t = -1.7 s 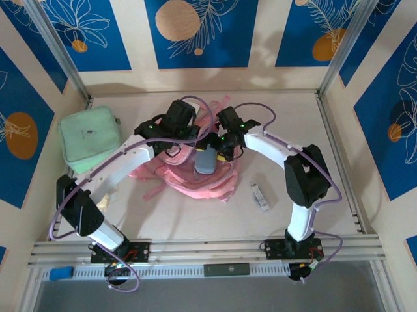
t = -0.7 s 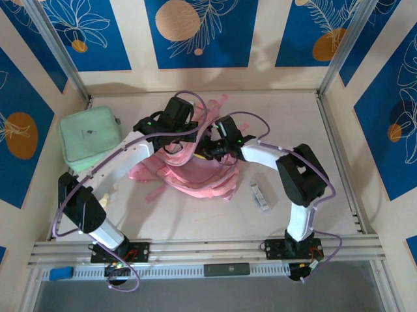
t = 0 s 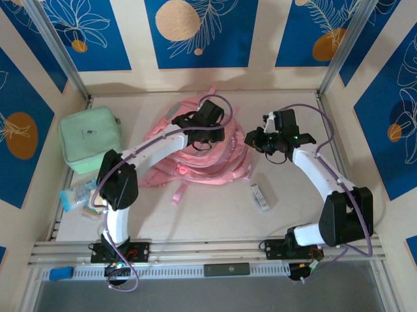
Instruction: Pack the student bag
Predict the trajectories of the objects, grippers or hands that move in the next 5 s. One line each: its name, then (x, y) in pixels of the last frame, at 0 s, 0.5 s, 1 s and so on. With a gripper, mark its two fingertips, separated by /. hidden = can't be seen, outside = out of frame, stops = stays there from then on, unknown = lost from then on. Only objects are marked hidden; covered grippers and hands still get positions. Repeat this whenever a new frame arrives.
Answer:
robot's left gripper: (213, 135)/(220, 135) (169, 158)/(180, 152) (163, 161)/(171, 153) (174, 154)/(176, 152) (177, 151)/(178, 151) (182, 157)/(182, 157) (182, 157)/(182, 157) (179, 156)/(179, 156) (175, 157)/(176, 156) stops
robot's right gripper: (245, 141)/(247, 143) (221, 166)/(228, 166) (220, 172)/(227, 172) (221, 172)/(228, 173) (201, 172)/(212, 171) (189, 167)/(195, 167) (191, 167)/(196, 166) (194, 165)/(194, 165) (204, 170)/(204, 170) (195, 177)/(199, 175) (187, 172)/(196, 171)

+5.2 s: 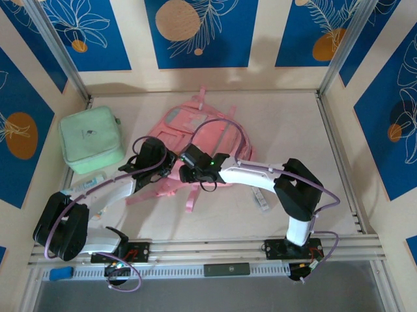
robot's left gripper: (176, 157)/(176, 157) (175, 156)/(175, 156) (174, 156)/(175, 155) (174, 155)/(174, 155) (176, 157)/(176, 156) (176, 158)/(176, 157) (176, 159)/(176, 159) (175, 158)/(176, 158) (176, 158)/(176, 157) (171, 156)/(171, 156) (173, 143)/(177, 137)
robot's right gripper: (186, 173)/(194, 172) (186, 168)/(192, 167) (184, 166)/(191, 164) (189, 164)/(190, 163) (193, 164)/(196, 163) (187, 167)/(194, 166) (186, 168)/(194, 167) (190, 166)/(192, 165) (195, 166)/(196, 166) (225, 168)/(226, 168) (212, 174)/(213, 174)

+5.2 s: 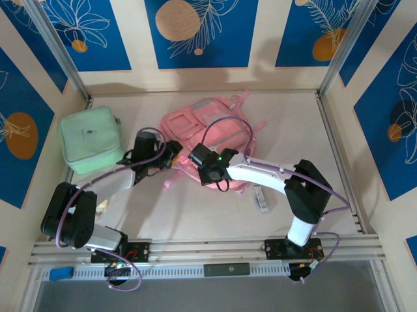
pink backpack: (208, 142) (207, 142) (203, 142) (199, 145) (198, 146) (197, 145) (197, 144) (196, 144) (194, 144) (192, 144) (188, 146)
robot's left gripper: (178, 156)/(183, 148) (195, 169)/(197, 165) (180, 159)/(180, 159) (165, 154)/(169, 146) (179, 171)/(184, 161) (184, 171)/(188, 162) (185, 168)/(186, 165) (183, 165)/(183, 165) (173, 160)/(173, 159) (185, 170)/(188, 163) (174, 163)/(174, 162)
robot's right gripper: (212, 174)/(213, 174) (212, 174)/(212, 174) (220, 169)/(221, 169) (208, 169)/(209, 169) (208, 175)/(214, 173) (205, 173)/(211, 171) (201, 174)/(204, 173) (204, 172)/(204, 172) (215, 165)/(215, 165) (207, 171)/(207, 171) (217, 163)/(218, 163)

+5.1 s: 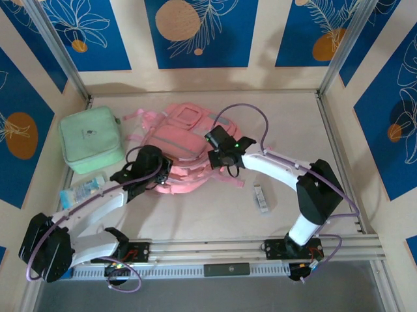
robot's left gripper: (170, 162)/(170, 162) (162, 165)/(165, 161) (165, 167)/(169, 163) (172, 164)/(177, 159) (172, 157)/(177, 153) (172, 154)/(182, 149) (184, 165)/(196, 160) (179, 166)/(189, 162) (184, 165)/(196, 161) (184, 161)/(190, 158) (179, 157)/(179, 157)
robot's right gripper: (220, 157)/(221, 157) (219, 154)/(224, 153) (203, 144)/(212, 146) (196, 147)/(203, 150) (202, 146)/(202, 146) (200, 149)/(200, 149) (200, 150)/(200, 150) (201, 149)/(201, 149) (201, 148)/(201, 148) (201, 147)/(201, 147) (199, 146)/(199, 146)

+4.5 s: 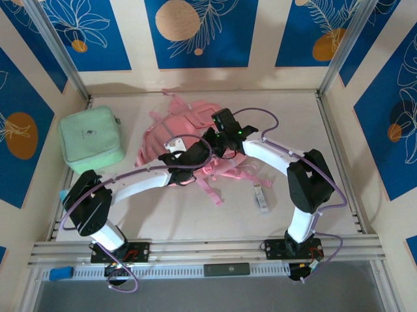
pink backpack: (192, 143) (191, 146) (184, 149) (180, 151) (183, 151) (188, 152) (192, 152) stops
robot's left gripper: (184, 161)/(190, 158) (179, 157)/(180, 157) (176, 168)/(176, 168) (189, 168)/(190, 168) (190, 168)/(190, 168) (178, 171)/(178, 172) (185, 175)/(185, 175) (183, 175)/(183, 175) (179, 175)/(179, 176) (172, 173)/(173, 173) (168, 174)/(178, 174)
robot's right gripper: (201, 147)/(201, 147) (200, 146)/(200, 146) (196, 143)/(196, 143) (203, 136)/(212, 141) (193, 150)/(195, 153) (214, 143)/(214, 144) (210, 147)/(220, 153) (217, 146)/(218, 147) (218, 145)/(221, 147) (225, 138)/(230, 140) (237, 155)/(246, 159)

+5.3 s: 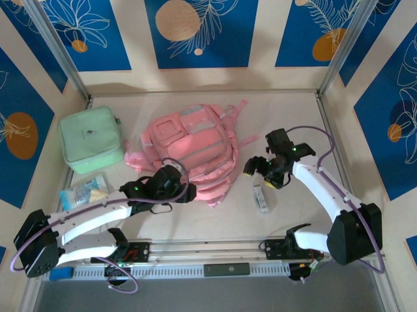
small clear plastic box: (261, 198) (261, 199) (258, 201) (260, 200) (259, 198) (258, 195) (253, 186) (252, 185) (251, 184) (248, 179) (238, 166)
robot's left gripper: (182, 190)/(194, 190) (194, 195)/(210, 197) (193, 193)/(209, 194) (194, 193)/(210, 195) (194, 193)/(211, 195) (195, 182)/(212, 186) (187, 160)/(203, 175) (183, 151)/(196, 166) (183, 148)/(193, 157) (190, 152)/(191, 152) (202, 155)/(203, 156)
robot's right gripper: (248, 174)/(267, 182) (252, 194)/(274, 204) (243, 201)/(264, 207) (253, 190)/(270, 198) (258, 194)/(270, 198) (255, 185)/(264, 189) (251, 175)/(260, 179) (250, 175)/(259, 179) (250, 176)/(258, 179) (247, 170)/(255, 174) (233, 152)/(241, 156)

